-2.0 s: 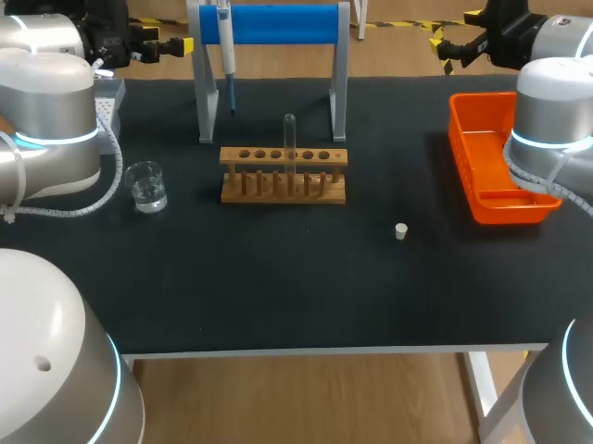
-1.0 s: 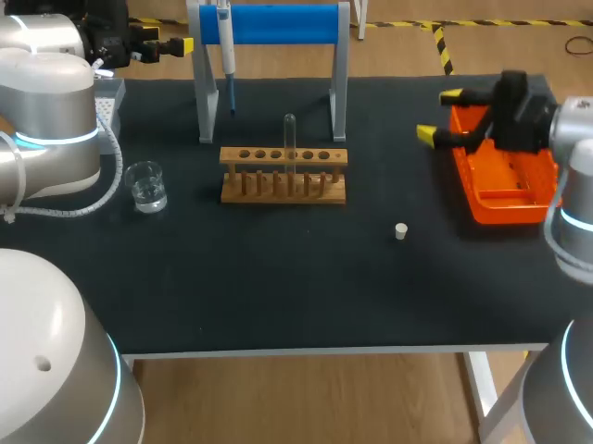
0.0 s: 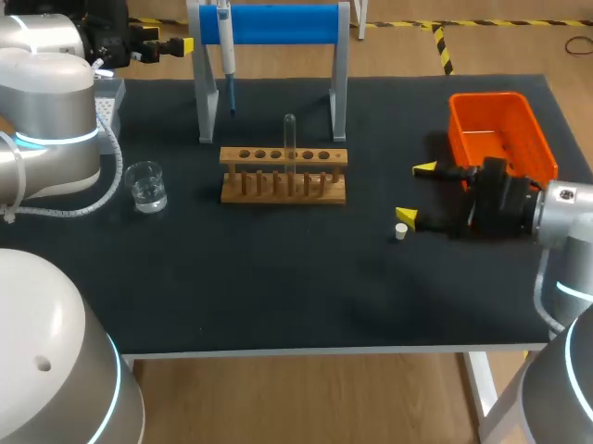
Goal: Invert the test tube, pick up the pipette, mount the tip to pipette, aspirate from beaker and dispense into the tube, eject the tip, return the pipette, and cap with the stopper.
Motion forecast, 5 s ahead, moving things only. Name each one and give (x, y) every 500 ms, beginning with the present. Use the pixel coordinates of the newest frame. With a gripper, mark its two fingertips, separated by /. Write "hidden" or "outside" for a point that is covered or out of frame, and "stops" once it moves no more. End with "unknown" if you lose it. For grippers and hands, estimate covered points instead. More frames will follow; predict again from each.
robot's left gripper: (160, 31)/(190, 41) (160, 31)/(190, 41) (181, 63)/(210, 80) (202, 118)/(233, 142) (206, 134)/(238, 158) stops
robot's right gripper: (394, 210)/(409, 174) (388, 205)/(405, 169) (388, 205)/(405, 169) (388, 205)/(405, 169) (388, 205)/(405, 169) (382, 201)/(398, 165) (346, 179)/(354, 142) (318, 162)/(320, 128) (300, 153)/(299, 121) (290, 146)/(286, 121) (285, 142)/(281, 124)

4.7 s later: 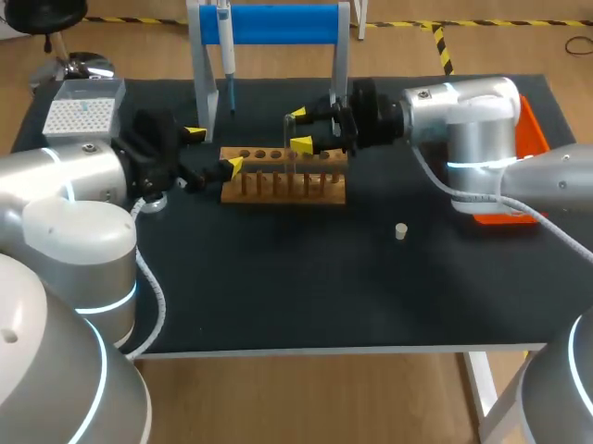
clear glass test tube: (290, 151) (290, 151) (290, 151) (290, 150) (290, 147) (290, 143) (289, 138) (290, 133) (291, 127) (295, 123) (300, 122)
robot's right gripper: (287, 144)/(284, 123) (283, 142)/(279, 124) (280, 143)/(277, 127) (279, 140)/(277, 131) (278, 138)/(276, 131) (276, 132)/(275, 125) (276, 125)/(275, 118) (277, 119)/(275, 112) (278, 111)/(276, 104) (283, 102)/(281, 94) (287, 103)/(285, 95)

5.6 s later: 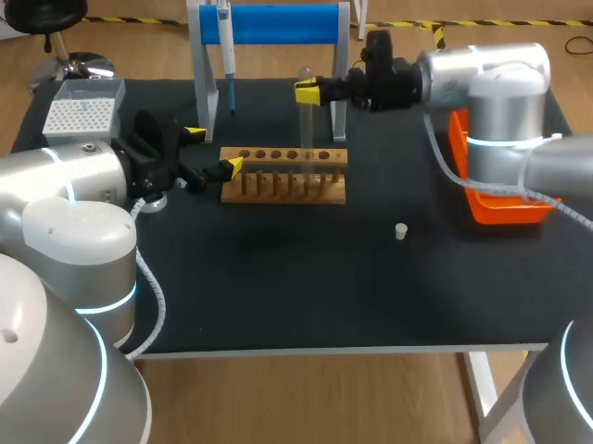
clear glass test tube: (307, 119) (314, 131) (321, 138) (329, 136) stops
robot's left gripper: (208, 135)/(240, 159) (208, 135)/(240, 159) (208, 135)/(240, 159) (208, 135)/(240, 159) (208, 135)/(240, 159) (208, 135)/(240, 159) (222, 118)/(251, 155) (221, 113)/(242, 159) (237, 111)/(253, 162) (251, 117)/(258, 163) (277, 127)/(274, 166)
robot's right gripper: (293, 94)/(292, 90) (298, 94)/(298, 96) (303, 100)/(302, 107) (306, 106)/(306, 114) stops

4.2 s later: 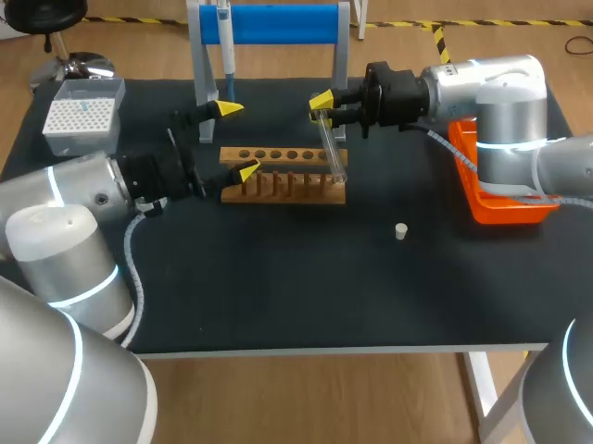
robot's left gripper: (243, 111)/(259, 160) (263, 124)/(262, 164) (284, 129)/(283, 166) (311, 137)/(307, 174) (330, 141)/(324, 177) (342, 135)/(336, 172) (346, 141)/(342, 164) (344, 151)/(343, 159) stops
robot's right gripper: (307, 108)/(307, 116) (307, 108)/(307, 116) (307, 108)/(307, 116) (307, 108)/(307, 116) (307, 108)/(307, 116) (307, 108)/(307, 116) (307, 108)/(307, 116) (307, 107)/(307, 116) (307, 96)/(307, 127) (309, 92)/(308, 130) (358, 113)/(355, 134)

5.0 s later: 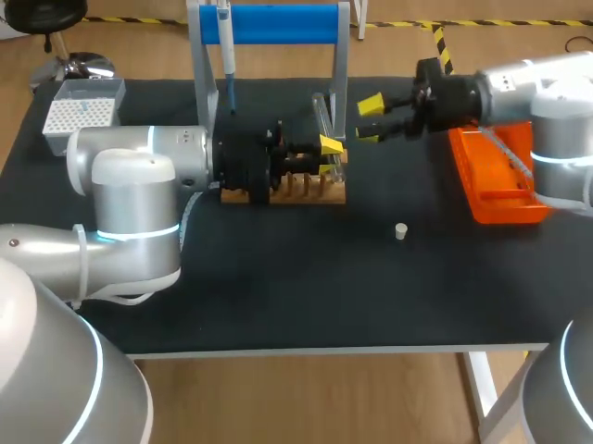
clear glass test tube: (328, 137) (328, 137) (328, 137) (328, 137) (328, 137) (324, 136) (318, 135) (311, 125) (309, 125) (303, 120) (296, 117)
robot's left gripper: (343, 153)/(342, 161) (343, 153)/(341, 161) (343, 153)/(342, 161) (343, 153)/(342, 161) (343, 153)/(342, 161) (343, 153)/(342, 161) (339, 150)/(338, 159) (318, 120)/(318, 132) (318, 116)/(319, 128) (313, 107)/(314, 118) (307, 96)/(308, 106)
robot's right gripper: (355, 111)/(353, 133) (370, 127)/(371, 132) (366, 140)/(371, 135) (365, 152)/(368, 133) (356, 163)/(363, 136) (350, 170)/(359, 142) stops

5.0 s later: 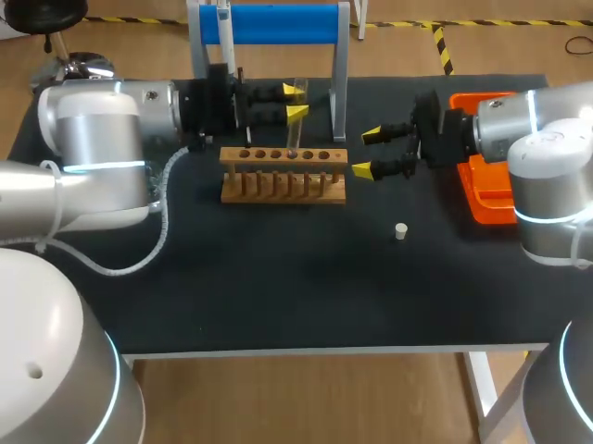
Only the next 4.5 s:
robot's left gripper: (307, 96)/(308, 106) (308, 94)/(309, 102) (304, 85)/(306, 93) (305, 84)/(306, 92) (305, 84)/(306, 92) (305, 84)/(306, 92) (305, 84)/(306, 92) (305, 84)/(306, 92) (305, 85)/(307, 93) (304, 77)/(306, 83)
robot's right gripper: (350, 170)/(359, 142) (350, 170)/(359, 142) (350, 170)/(359, 142) (350, 171)/(359, 142) (338, 180)/(352, 150) (329, 181)/(344, 151) (321, 187)/(337, 157) stops

